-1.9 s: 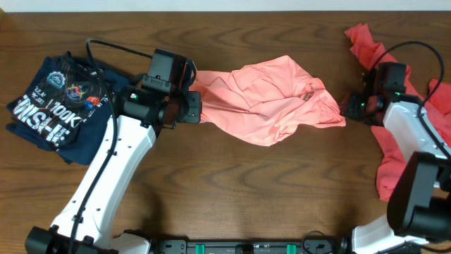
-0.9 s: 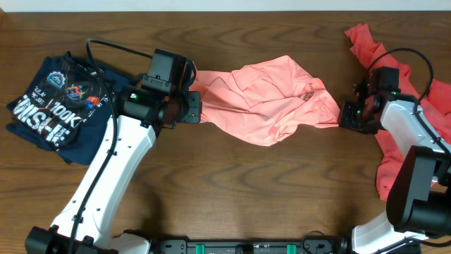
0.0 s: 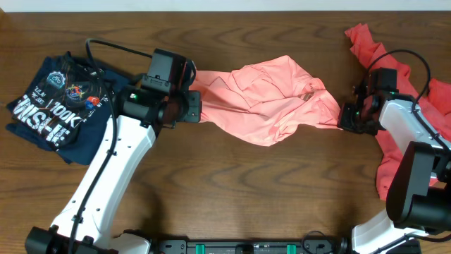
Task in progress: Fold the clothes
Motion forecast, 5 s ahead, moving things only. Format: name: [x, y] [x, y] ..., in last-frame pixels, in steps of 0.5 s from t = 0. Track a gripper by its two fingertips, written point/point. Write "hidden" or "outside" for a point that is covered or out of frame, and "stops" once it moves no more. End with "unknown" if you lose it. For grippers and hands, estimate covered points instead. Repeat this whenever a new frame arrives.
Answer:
light pink t-shirt: [266, 101] [262, 106] [261, 96] [260, 101] [254, 77] [249, 51] [254, 91] [258, 122] [257, 115] [257, 110] [259, 115]
robot's left gripper: [191, 105]/[192, 105] [169, 93]/[170, 93] [124, 68]/[124, 68] [119, 70]/[120, 70] [137, 5]/[138, 5] [130, 12]/[131, 11] [162, 140]/[163, 139] [153, 146]/[154, 145] [162, 102]/[163, 102] [158, 93]/[174, 88] [158, 128]/[178, 121]
robot's right gripper: [344, 124]/[344, 124] [371, 100]/[371, 100] [427, 76]/[427, 76] [446, 76]/[446, 76] [402, 11]/[402, 11] [411, 24]/[411, 24] [382, 123]/[382, 123] [382, 133]/[382, 133] [380, 109]/[380, 109] [365, 103]/[380, 107] [354, 131]/[370, 136]

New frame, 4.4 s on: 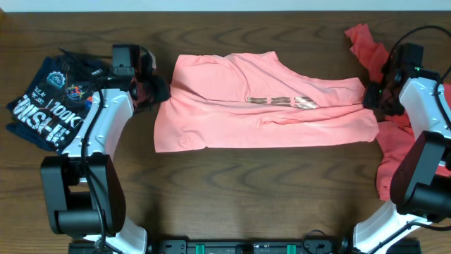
light pink t-shirt: [256, 109] [259, 114] [261, 119] [261, 126] [258, 135] [261, 135] [260, 135] [256, 133] [251, 131] stops
robot's left gripper: [163, 92]/[170, 89] [157, 127]/[177, 119] [164, 137]/[177, 132] [171, 167]/[171, 167] [152, 116]/[167, 111] [169, 72]/[183, 68] [194, 83]/[195, 83] [166, 75]/[167, 75] [172, 90]/[173, 90] [173, 95]/[173, 95] [173, 95]/[173, 95]
robot's right gripper: [367, 103]/[379, 106] [357, 126]/[373, 132] [359, 138]/[360, 138] [366, 159]/[370, 160] [352, 127]/[381, 139] [340, 116]/[370, 130] [341, 116]/[367, 128] [349, 112]/[374, 121] [342, 97]/[369, 105] [345, 96]/[358, 101] [326, 69]/[348, 74]

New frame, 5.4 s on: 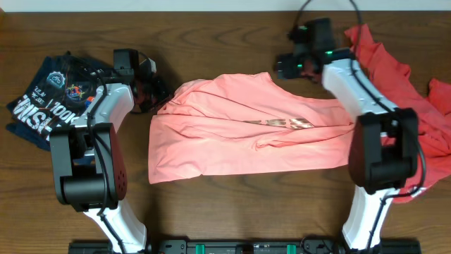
light pink t-shirt: [249, 130] [251, 133] [253, 136] [254, 140] [254, 143] [255, 144] stops
robot's left gripper: [173, 95]/[173, 95] [173, 95]/[173, 95] [172, 98]/[172, 98] [165, 125]/[165, 124] [160, 134]/[162, 133] [149, 140]/[157, 136] [142, 137]/[161, 129] stops
robot's right gripper: [271, 67]/[293, 64] [259, 74]/[265, 73] [276, 79]/[276, 79] [290, 109]/[290, 109] [296, 136]/[306, 134] [313, 131]/[324, 130] [341, 129]/[371, 134] [340, 119]/[364, 128] [336, 97]/[356, 104] [351, 106]/[351, 106] [362, 118]/[362, 118]

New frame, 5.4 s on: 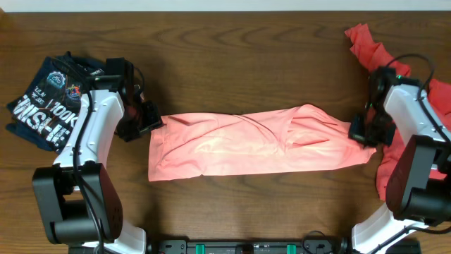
light pink t-shirt: [256, 143] [256, 145] [256, 145] [253, 145] [243, 145] [236, 145] [233, 145] [232, 145] [233, 145] [223, 144] [210, 143]
robot's left gripper: [143, 134]/[161, 127] [143, 134]/[161, 127] [143, 134]/[161, 127] [143, 134]/[161, 127] [142, 134]/[161, 127] [142, 135]/[161, 127] [140, 136]/[163, 127] [149, 135]/[175, 125] [167, 146]/[188, 139] [165, 144]/[166, 144] [181, 125]/[181, 125]
robot's right gripper: [363, 148]/[363, 148] [362, 149]/[387, 159] [346, 146]/[372, 158] [358, 147]/[358, 147] [319, 132]/[319, 132] [271, 136]/[271, 136] [240, 137]/[262, 133] [279, 125]/[304, 124] [291, 122]/[318, 123] [299, 126]/[326, 128] [312, 124]/[339, 127]

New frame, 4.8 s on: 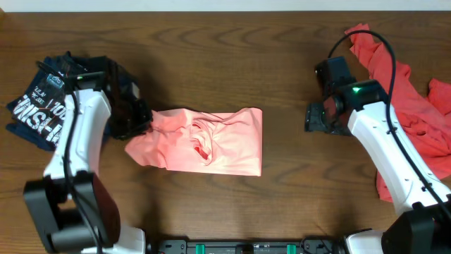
light pink t-shirt: [200, 142] [231, 144] [232, 142] [232, 141] [234, 141] [236, 140] [228, 137] [132, 87] [78, 91] [69, 97] [63, 97]
robot's left gripper: [154, 130]/[155, 129] [239, 130]/[241, 130] [238, 127]/[252, 128] [179, 104]/[201, 99] [194, 126]/[215, 121] [205, 125]/[228, 120] [217, 130]/[219, 130] [109, 63]/[111, 63] [26, 95]/[34, 89] [21, 98]/[48, 74] [141, 114]/[174, 105]
robot's right gripper: [312, 124]/[339, 127] [312, 125]/[339, 128] [301, 124]/[327, 124] [255, 129]/[274, 123] [252, 146]/[270, 142] [254, 143]/[273, 139] [264, 147]/[282, 144] [293, 111]/[320, 110] [297, 114]/[324, 113] [303, 97]/[337, 100] [330, 105]/[364, 117]

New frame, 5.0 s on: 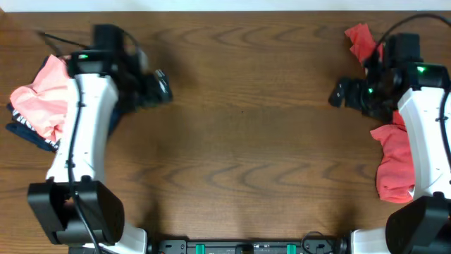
robot's left gripper: [141, 114]/[174, 105] [142, 139]/[180, 136] [122, 151]/[165, 154] [118, 156]/[161, 159] [118, 156]/[161, 159] [118, 156]/[161, 159] [118, 156]/[161, 159] [116, 162]/[159, 165] [120, 156]/[157, 152] [124, 144]/[160, 142] [124, 144]/[160, 142]
robot's right gripper: [330, 105]/[364, 117] [337, 124]/[373, 135] [351, 153]/[393, 160] [346, 176]/[387, 184] [340, 142]/[383, 139] [325, 143]/[364, 140] stops

